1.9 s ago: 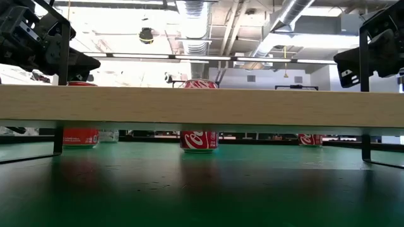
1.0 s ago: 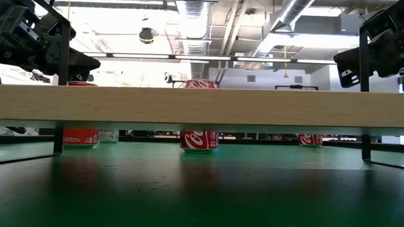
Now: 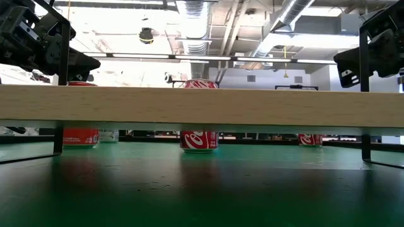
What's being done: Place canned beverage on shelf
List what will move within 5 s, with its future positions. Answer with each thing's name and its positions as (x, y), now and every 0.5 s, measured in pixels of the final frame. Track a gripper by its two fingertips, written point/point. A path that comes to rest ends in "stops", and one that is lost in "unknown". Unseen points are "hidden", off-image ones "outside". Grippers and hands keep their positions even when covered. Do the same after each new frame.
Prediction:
left gripper: (100, 62)/(100, 65) (100, 62)/(100, 65) (104, 50)/(104, 53) (109, 17)/(109, 20) outside (142, 11)/(142, 14) (146, 21)/(145, 25) (146, 20)/(144, 28) (143, 22)/(142, 33) (139, 24)/(139, 38) (137, 25)/(138, 40)
right gripper: (333, 57)/(334, 60) (333, 57)/(334, 60) (333, 57)/(334, 60) (325, 37)/(326, 40) outside outside outside (198, 26)/(194, 13) (197, 44)/(193, 32) (195, 67)/(192, 55) (196, 86)/(193, 75)

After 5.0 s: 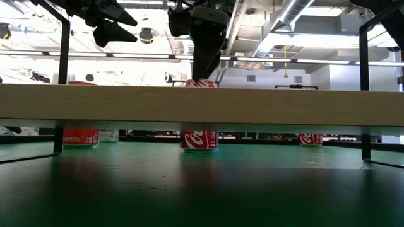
red Coca-Cola can: (199, 116) (199, 116) (201, 116) (202, 115) (207, 88) (213, 48) hidden (390, 8) (399, 18) (393, 39) (396, 42)
left gripper: (137, 25)/(138, 40) (137, 25)/(137, 40) (136, 27)/(136, 43) (136, 27)/(136, 43) (136, 27)/(136, 43) (136, 27)/(136, 43) (137, 26)/(135, 44) (135, 17)/(134, 40) (128, 9)/(131, 35) stops
right gripper: (196, 86)/(193, 75) (193, 96)/(191, 86) (201, 109)/(199, 105) (203, 104)/(201, 101) (208, 72)/(206, 71) (214, 28)/(212, 30) outside outside outside outside outside

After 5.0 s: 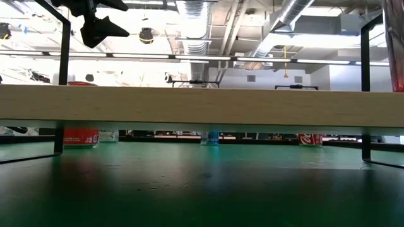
red strawberry soda can: (80, 115) (80, 115) (80, 115) (80, 115) (80, 115) (80, 115) (80, 115) (80, 115) (80, 115) (73, 115) (108, 70)
left gripper: (128, 9)/(129, 35) (128, 9)/(129, 35) (128, 9)/(129, 35) (128, 9)/(129, 35) (128, 9)/(129, 35) (121, 18)/(123, 39) (91, 63)/(94, 58) (87, 82)/(92, 76) (78, 104)/(88, 103) (69, 107)/(80, 107) (108, 63)/(106, 64)

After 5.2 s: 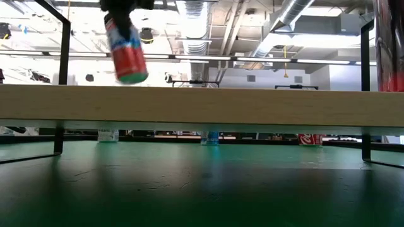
red strawberry soda can: (126, 48) (164, 33) (201, 19) (177, 26) (161, 31) (154, 34) stops

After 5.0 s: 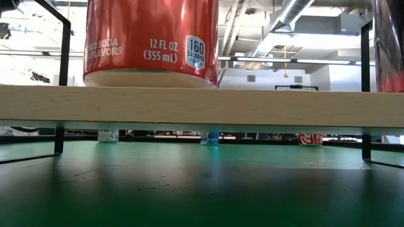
red strawberry soda can: (152, 33) (155, 33) (155, 33) (155, 33) (155, 33) (163, 34) (199, 34) (271, 33) (317, 33) (309, 34) (302, 35)

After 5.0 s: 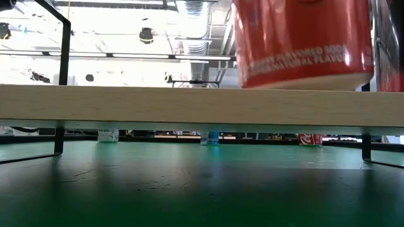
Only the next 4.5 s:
red strawberry soda can: (302, 35) (292, 35) (281, 35) (277, 36) (282, 37) (292, 37) (303, 35) (308, 34) (304, 35) (303, 36)

